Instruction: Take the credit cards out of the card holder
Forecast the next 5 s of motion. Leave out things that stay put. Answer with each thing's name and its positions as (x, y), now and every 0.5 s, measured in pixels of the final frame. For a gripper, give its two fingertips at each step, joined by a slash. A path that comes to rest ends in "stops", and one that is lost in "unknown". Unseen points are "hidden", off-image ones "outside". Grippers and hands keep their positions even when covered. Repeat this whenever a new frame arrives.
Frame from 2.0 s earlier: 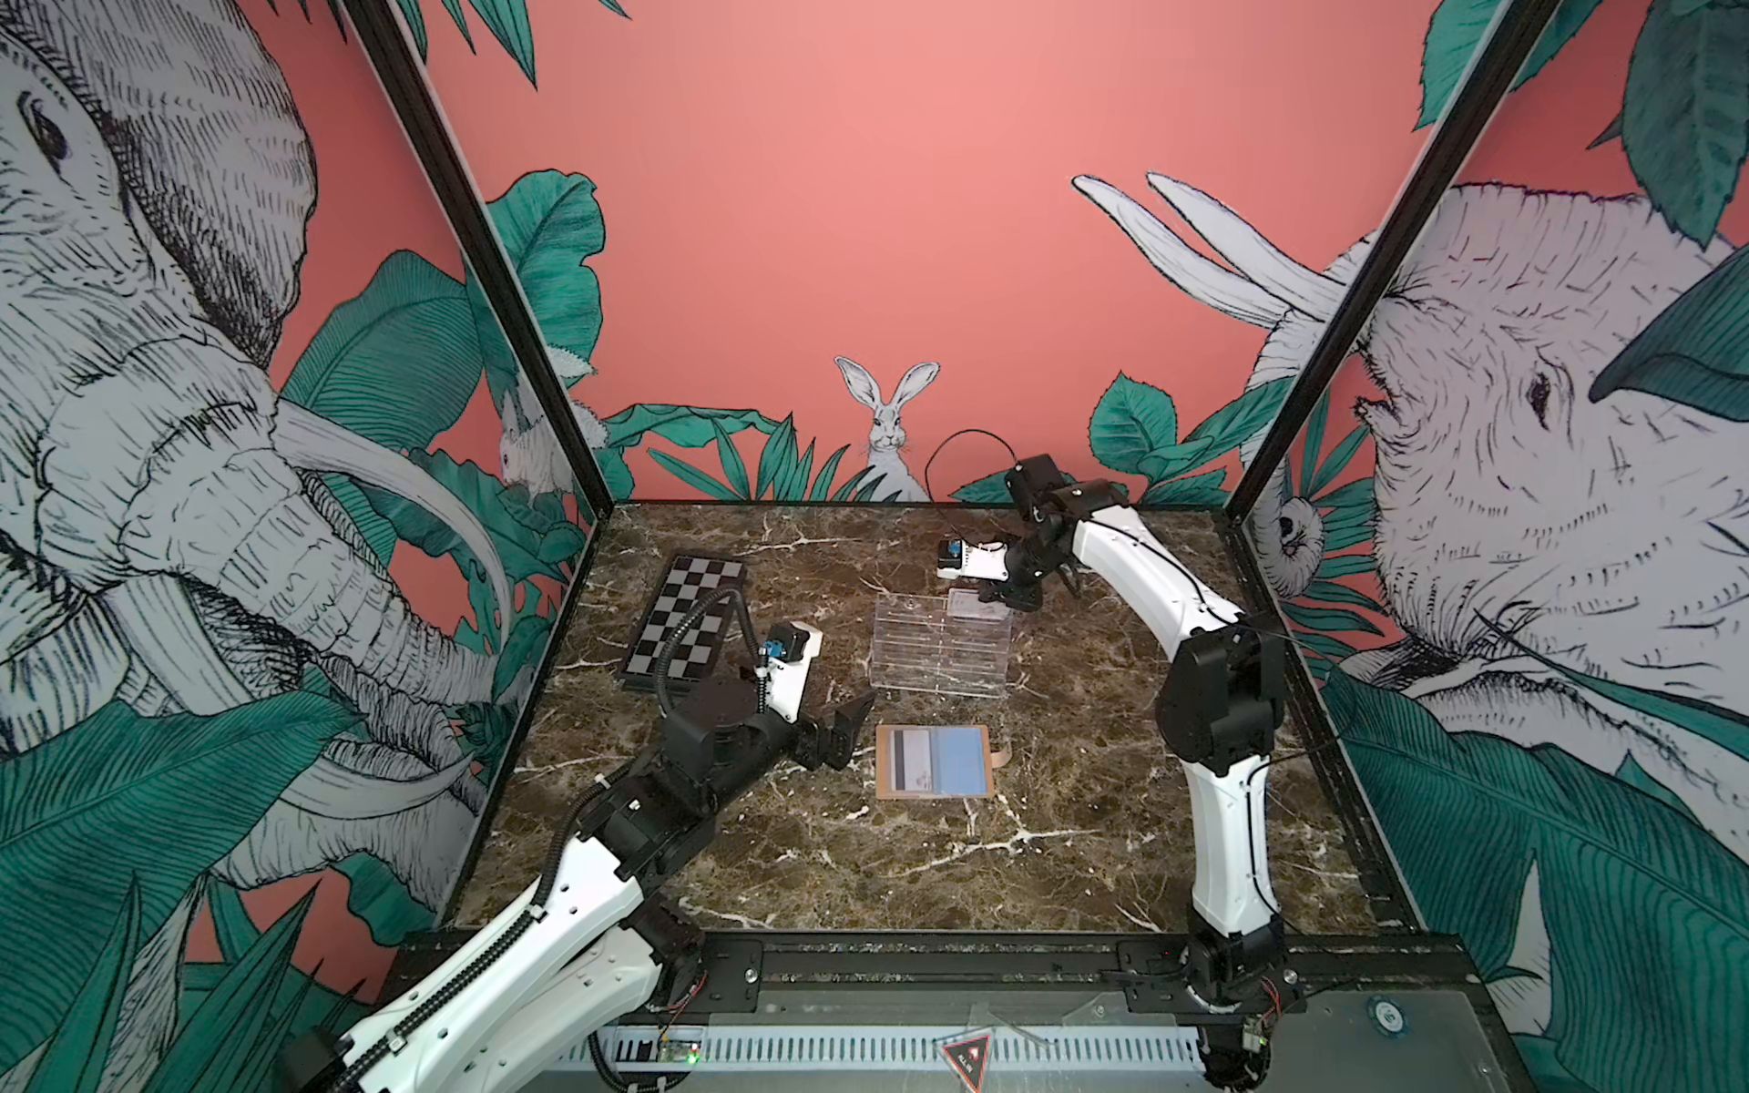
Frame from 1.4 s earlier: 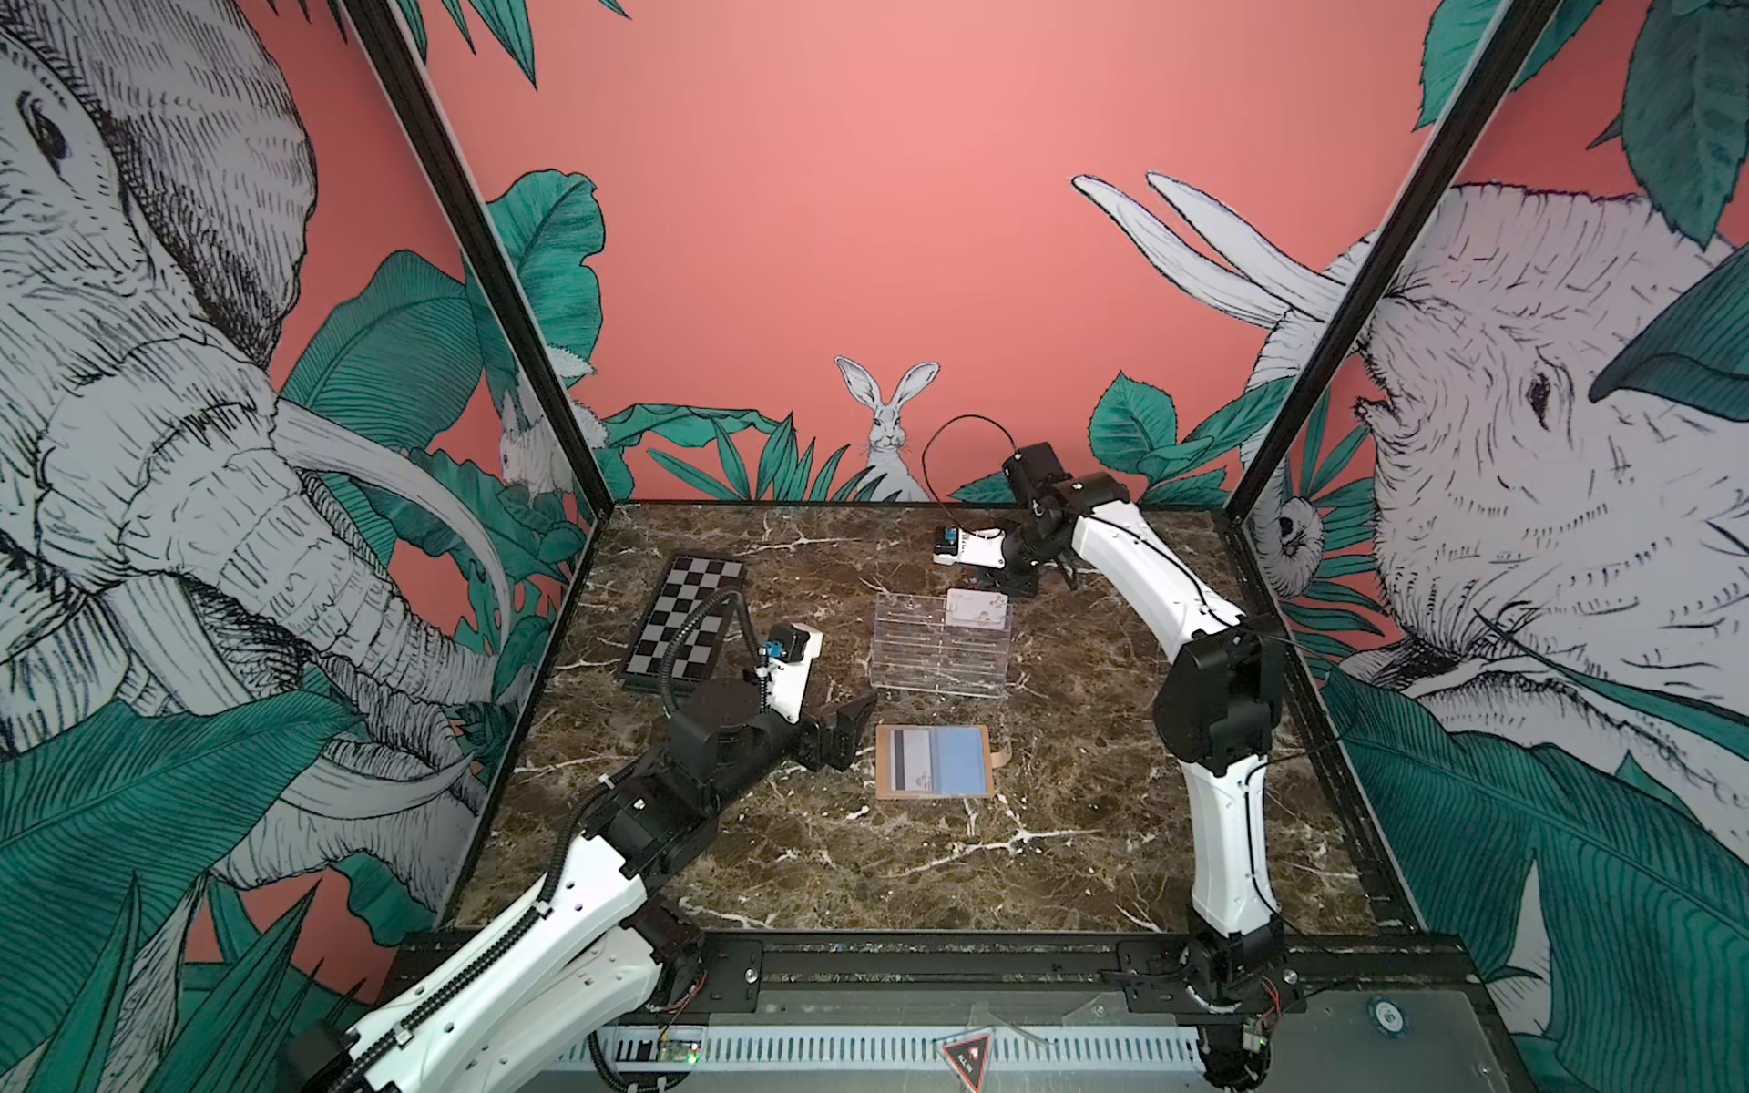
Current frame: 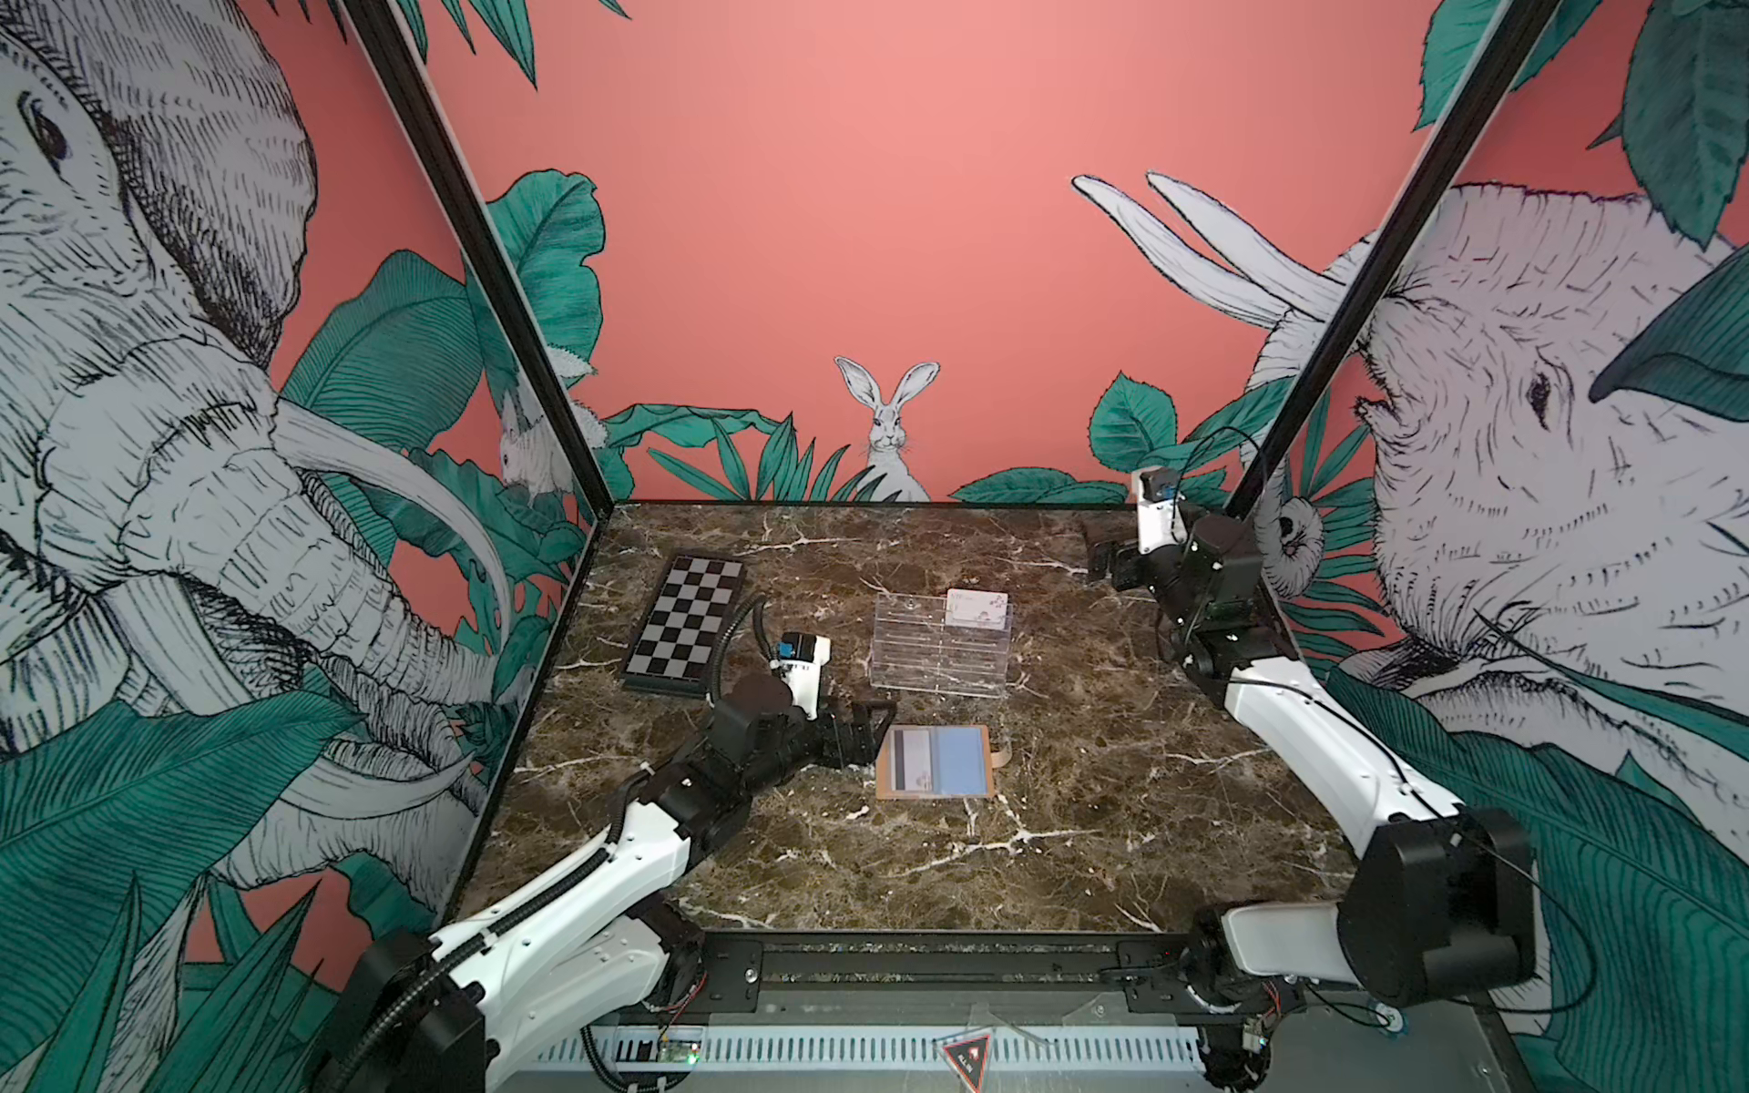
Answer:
robot's left gripper: (839, 700)/(893, 706) (852, 716)/(896, 707) (860, 723)/(901, 709) (866, 744)/(904, 725) (864, 756)/(902, 737) (863, 771)/(900, 750) (870, 769)/(904, 748) (874, 768)/(905, 748) (877, 769)/(905, 750) (881, 772)/(906, 754) (901, 763)/(919, 750)
robot's right gripper: (1082, 521)/(1148, 504) (1127, 541)/(1185, 547) (1137, 564)/(1171, 584) (1110, 629)/(1135, 652) (1058, 681)/(1083, 703) (1015, 706)/(1043, 725) (991, 717)/(1019, 733) (963, 721)/(988, 731) (958, 731)/(972, 736) (962, 742)/(970, 746) (964, 744)/(972, 747)

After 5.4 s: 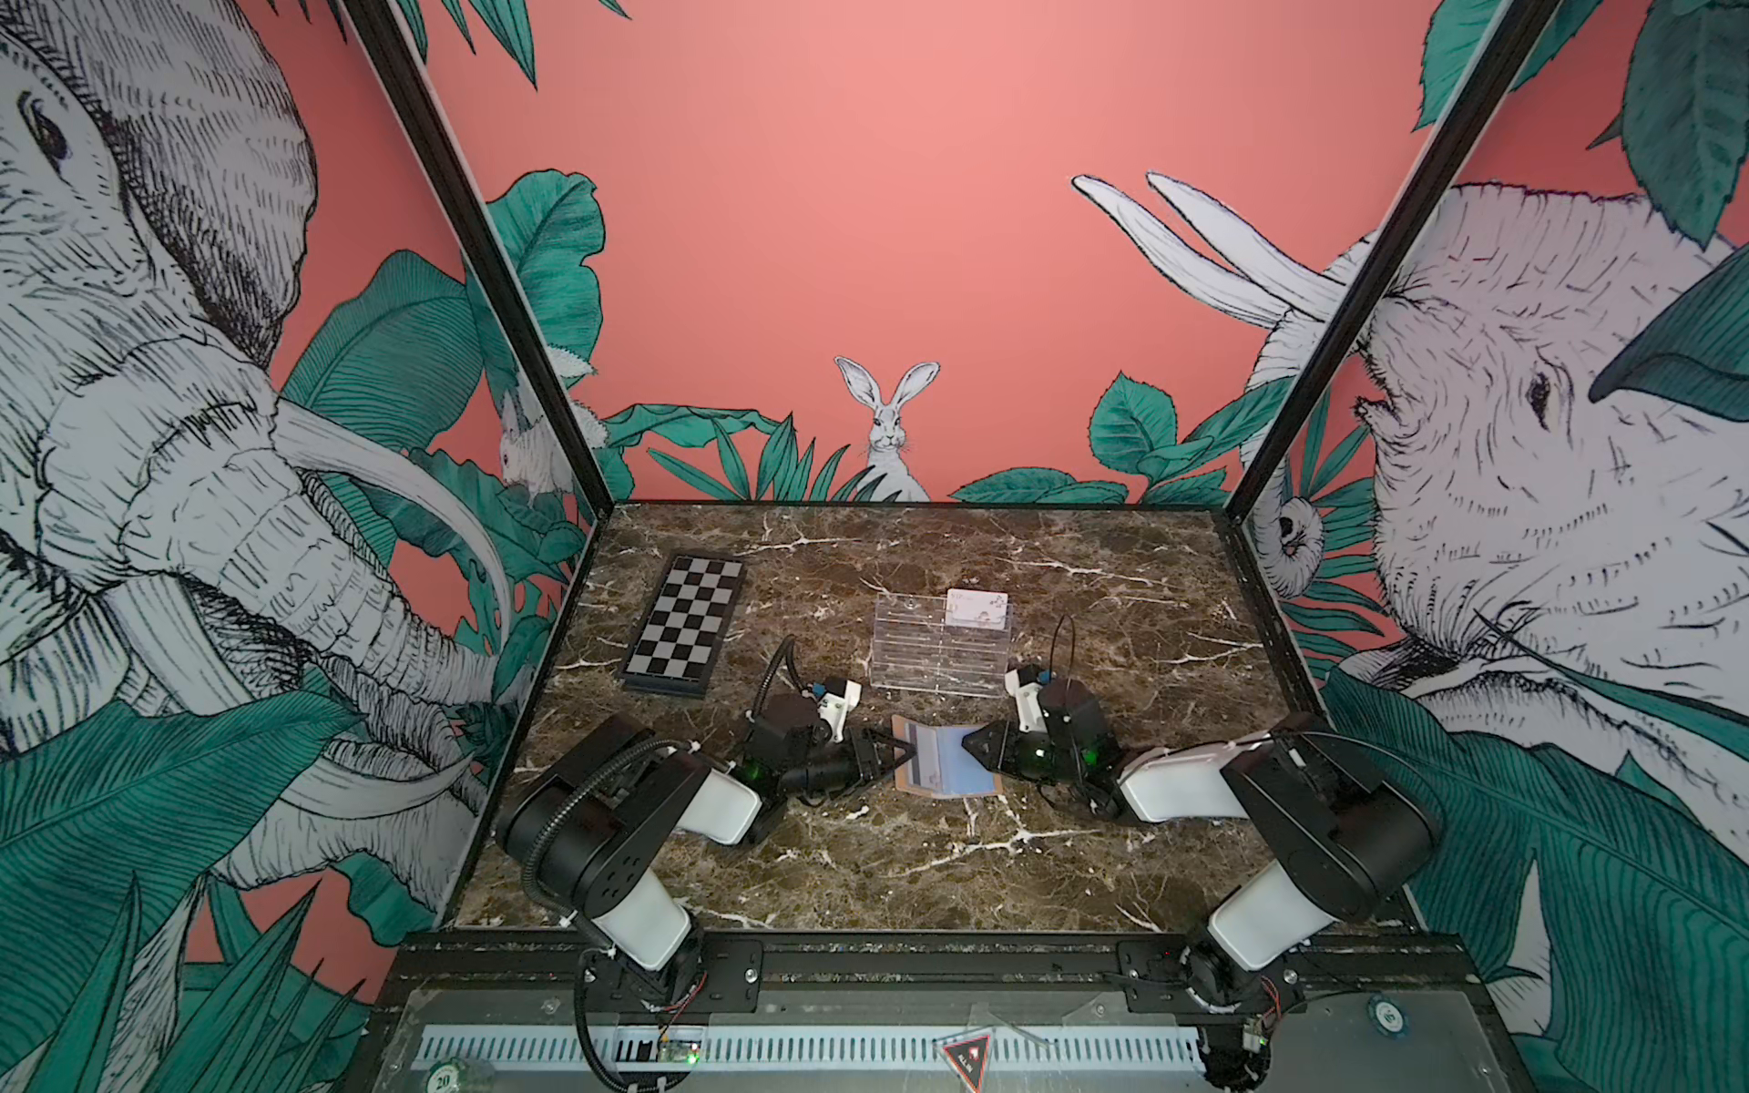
robot's right gripper: (963, 743)/(971, 746) (963, 744)/(971, 747) (962, 744)/(969, 747) (957, 744)/(966, 748) (954, 745)/(963, 749) (950, 744)/(964, 749) (928, 733)/(966, 736) (923, 736)/(964, 739) (919, 737)/(959, 740) (922, 745)/(959, 745) (931, 748)/(965, 747)

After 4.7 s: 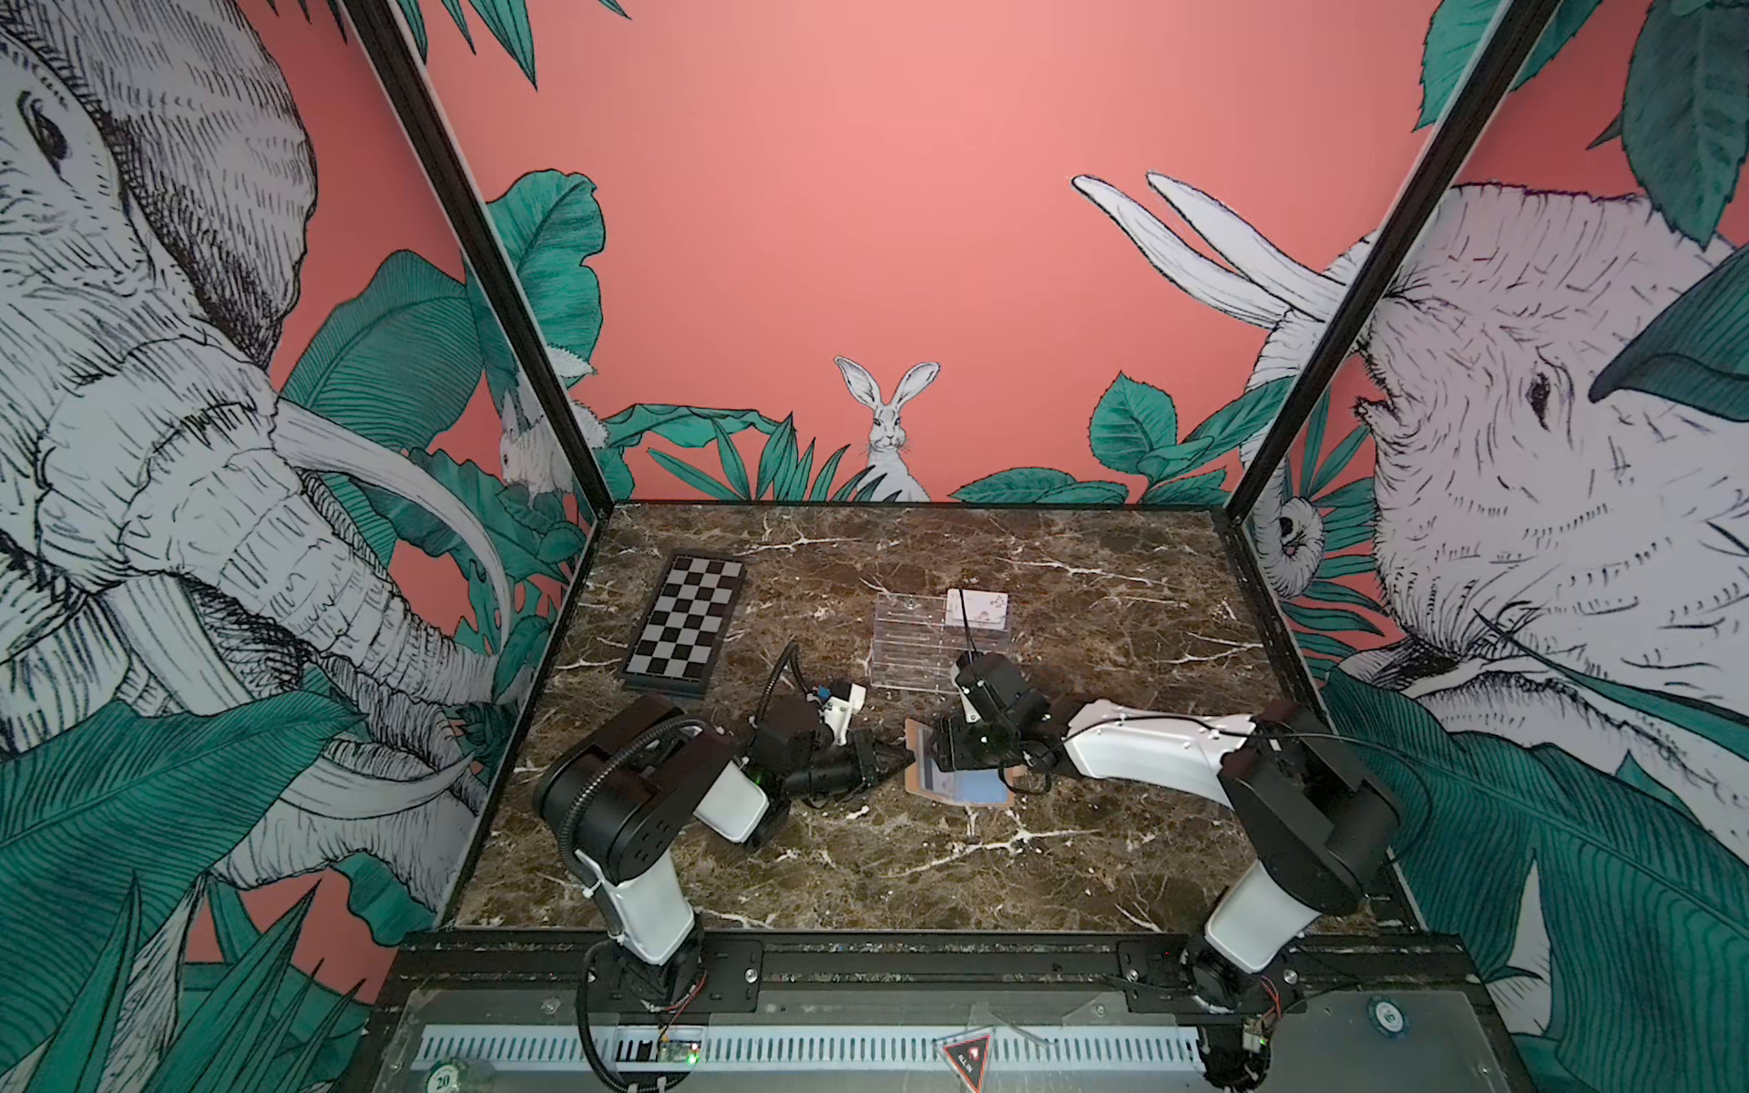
robot's right gripper: (929, 748)/(962, 747) (929, 743)/(969, 741) (910, 741)/(952, 739) (918, 742)/(954, 740) (926, 741)/(956, 739) (931, 741)/(958, 739) (933, 733)/(952, 733) (946, 732)/(961, 732) (951, 743)/(966, 744) (957, 755)/(971, 756) (974, 751)/(987, 753)

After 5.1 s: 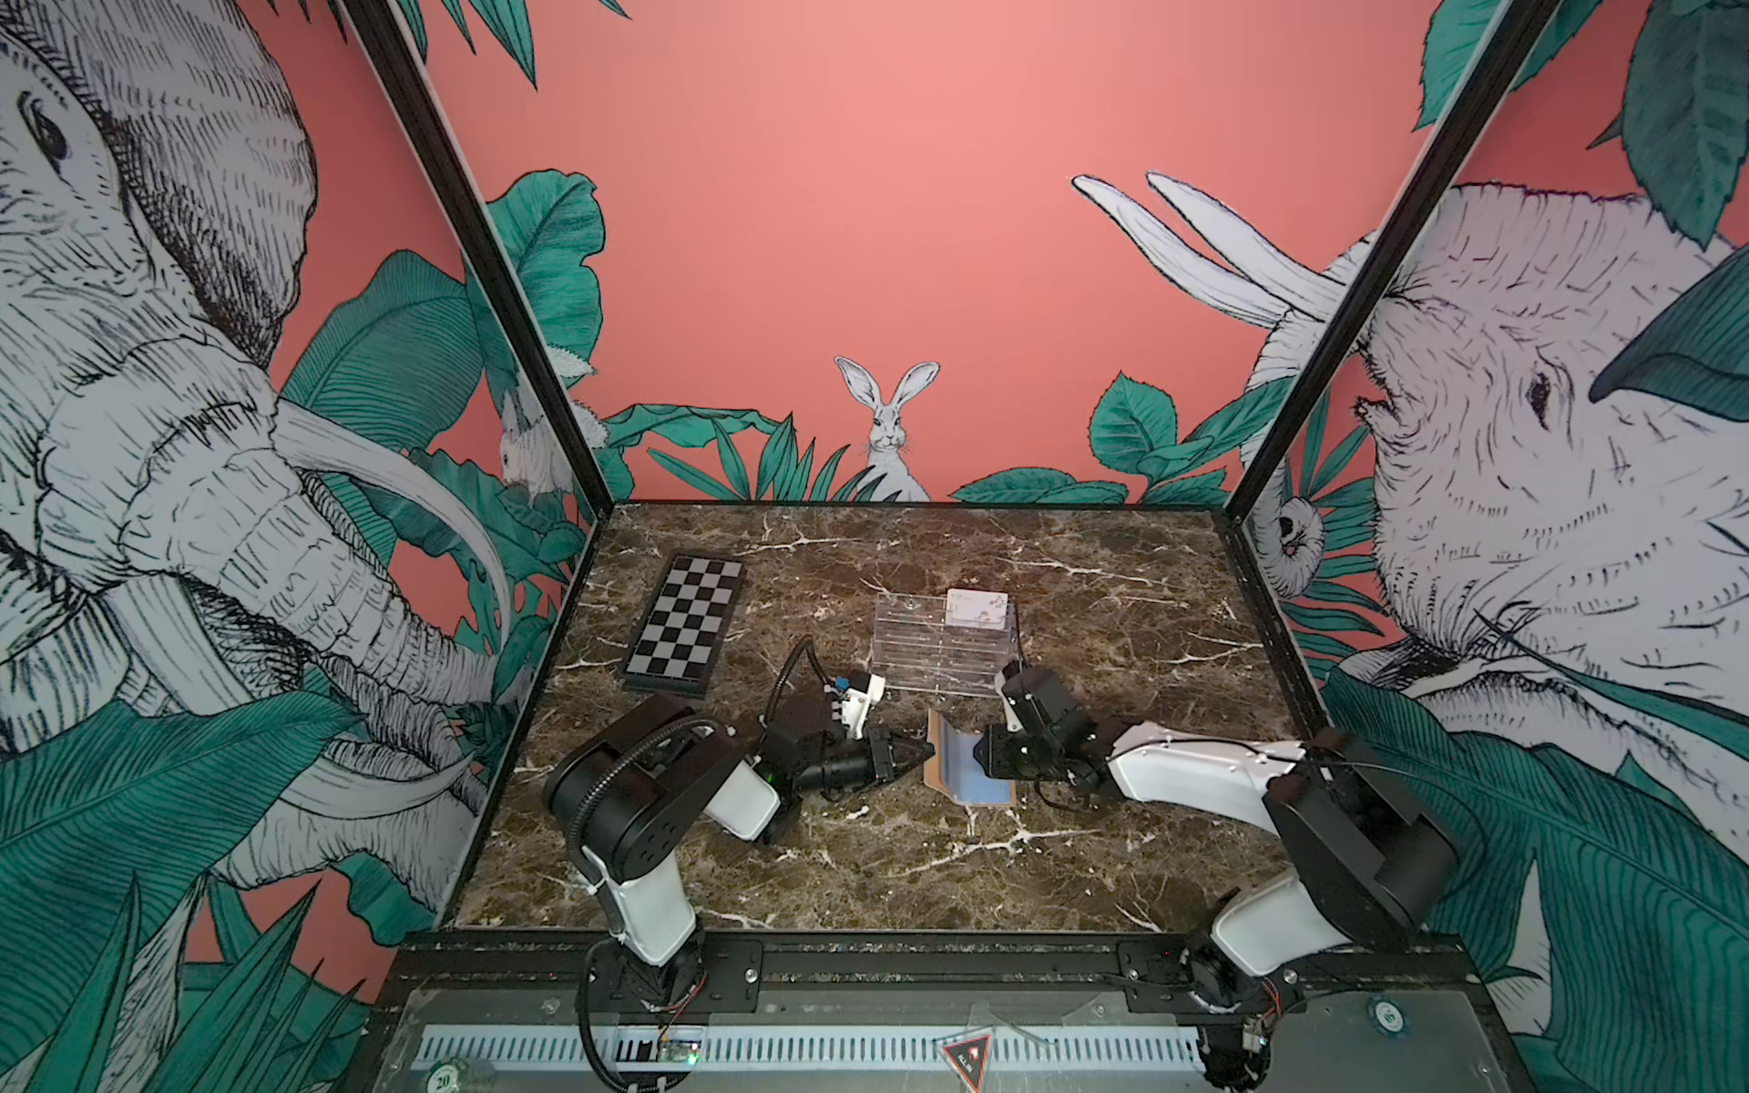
robot's left gripper: (934, 752)/(934, 752) (943, 751)/(943, 751) (944, 752)/(944, 752) (944, 752)/(944, 752) (958, 758)/(958, 758) (923, 762)/(923, 762) (902, 769)/(902, 769) (876, 776)/(900, 772) (882, 732)/(910, 728) (933, 748)/(949, 746) (939, 765)/(954, 762)
robot's right gripper: (976, 751)/(989, 753) (981, 752)/(991, 753) (981, 752)/(991, 753) (981, 752)/(990, 753) (980, 752)/(990, 753) (980, 752)/(990, 754) (986, 758)/(995, 759) (1011, 774)/(1024, 775) (1043, 744)/(1056, 746) (1013, 749)/(1020, 751) (996, 763)/(1000, 765)

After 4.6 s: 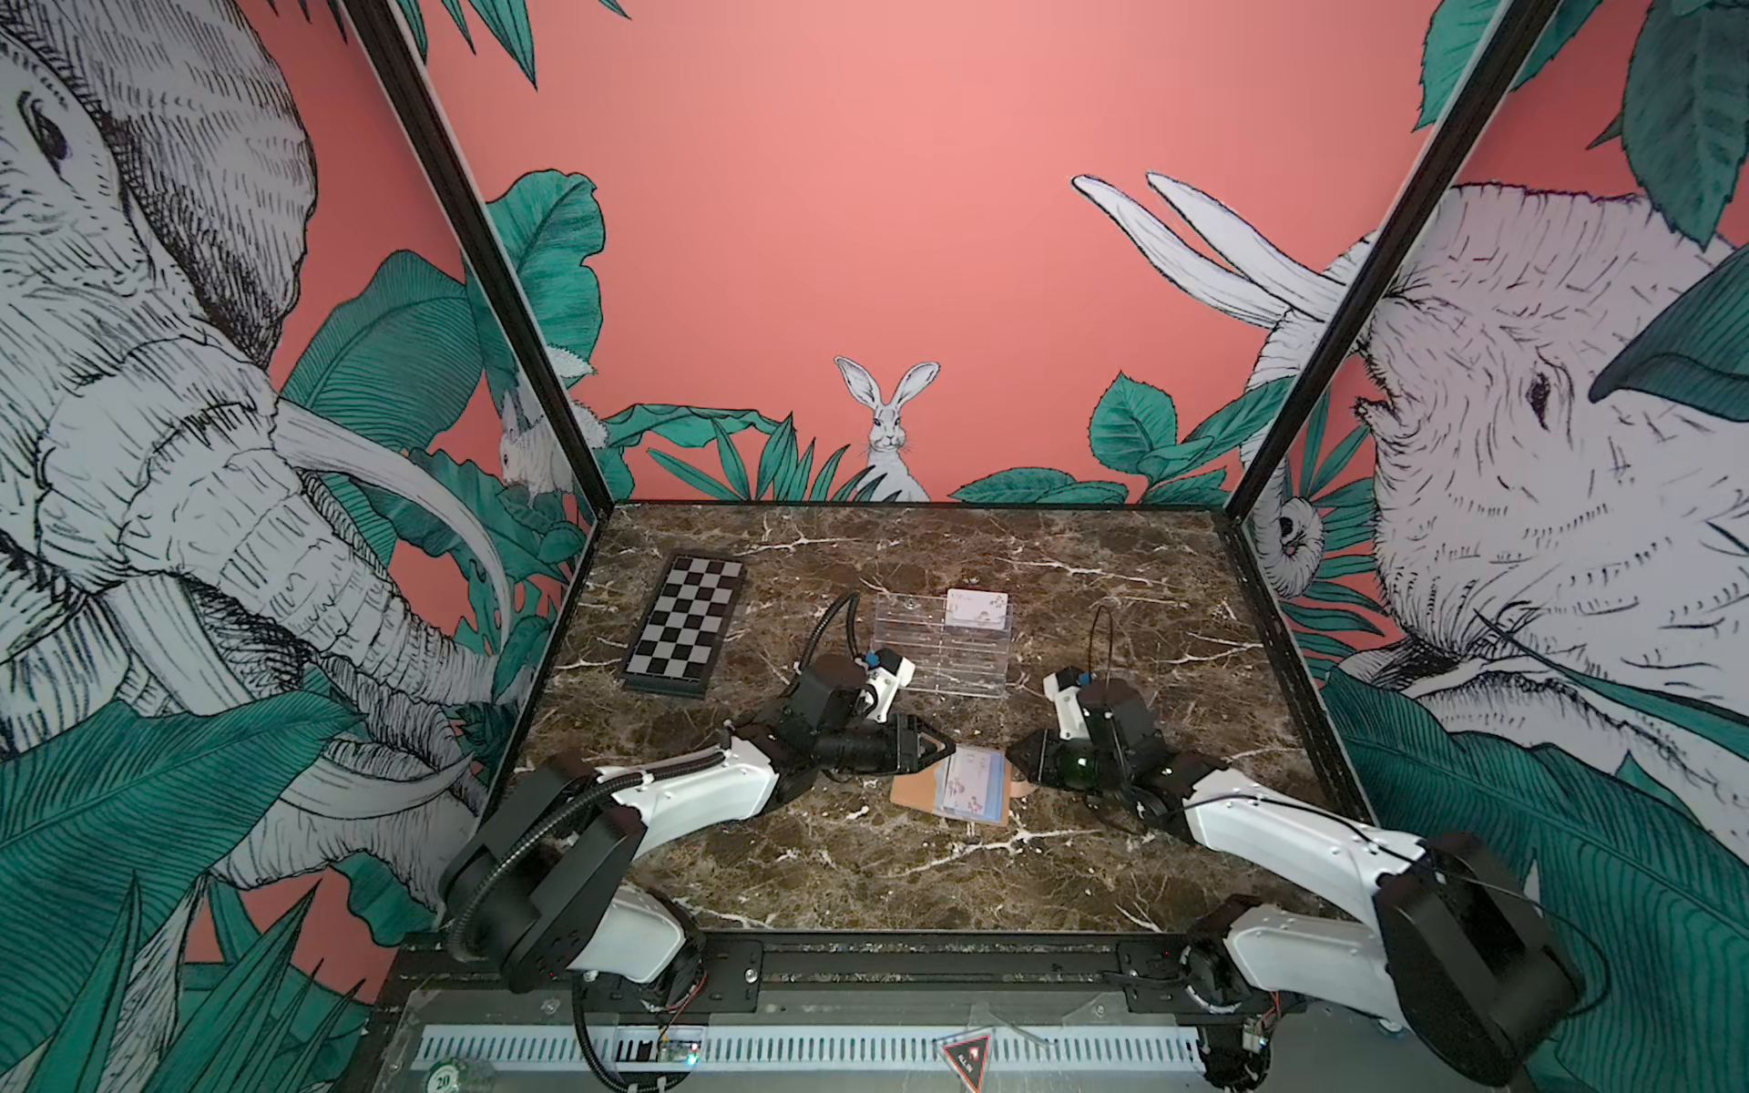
pale pink credit card: (965, 779) (965, 779) (962, 779) (960, 779) (957, 778) (953, 777) (950, 776) (944, 771) (925, 747) (927, 721) (957, 692)
robot's left gripper: (937, 749)/(953, 747) (937, 770)/(952, 766) (934, 781)/(949, 776) (943, 778)/(952, 773) (948, 774)/(948, 774) (935, 776)/(942, 773) (938, 775)/(947, 770) (946, 770)/(946, 770) (921, 741)/(921, 741) (919, 712)/(919, 712) (940, 670)/(940, 670)
robot's right gripper: (1007, 753)/(1013, 755) (995, 764)/(998, 765) (986, 763)/(988, 763) (986, 763)/(987, 764) (985, 764)/(986, 764) (986, 764)/(986, 765) (986, 764)/(986, 765) (984, 764)/(985, 765) (986, 766)/(987, 766) (994, 728)/(1020, 734) (1044, 680)/(1074, 697)

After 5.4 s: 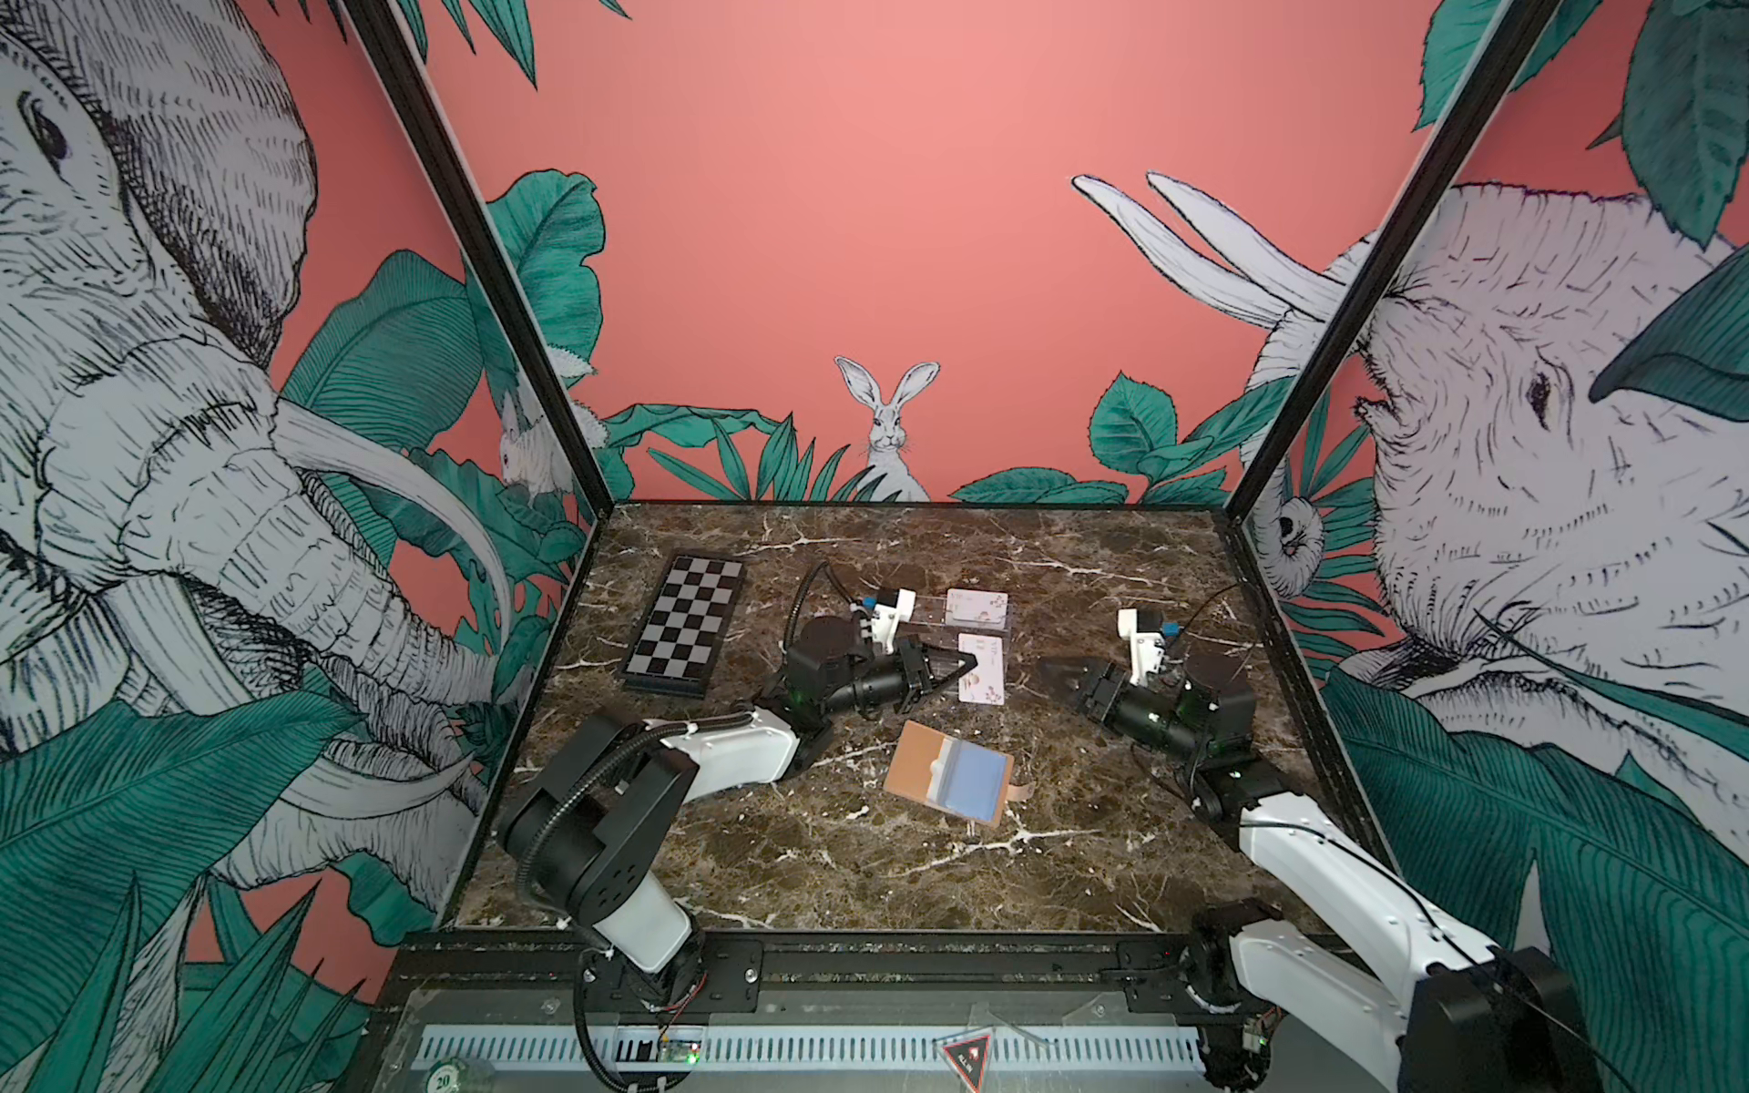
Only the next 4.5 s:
pale pink credit card: (981, 669) (1017, 659) (1022, 656) (1024, 660) (1028, 675) (1030, 687) (1033, 694) (1030, 702) (1015, 700) (1011, 689)
robot's left gripper: (974, 661)/(974, 661) (1009, 650)/(1009, 650) (1015, 649)/(1015, 649) (1015, 661)/(1016, 642) (982, 661)/(994, 638) (884, 622)/(939, 629) (861, 632)/(919, 656) (853, 645)/(910, 682) (845, 655)/(901, 696) (835, 659)/(892, 703)
robot's right gripper: (1039, 664)/(1052, 677) (1042, 655)/(1047, 662) (1027, 657)/(1030, 662) (1025, 658)/(1025, 658) (1031, 674)/(1031, 674) (1031, 688)/(1031, 688) (1035, 694)/(1035, 694) (1030, 701)/(1031, 701) (1016, 701)/(1016, 701) (1011, 690)/(1011, 690)

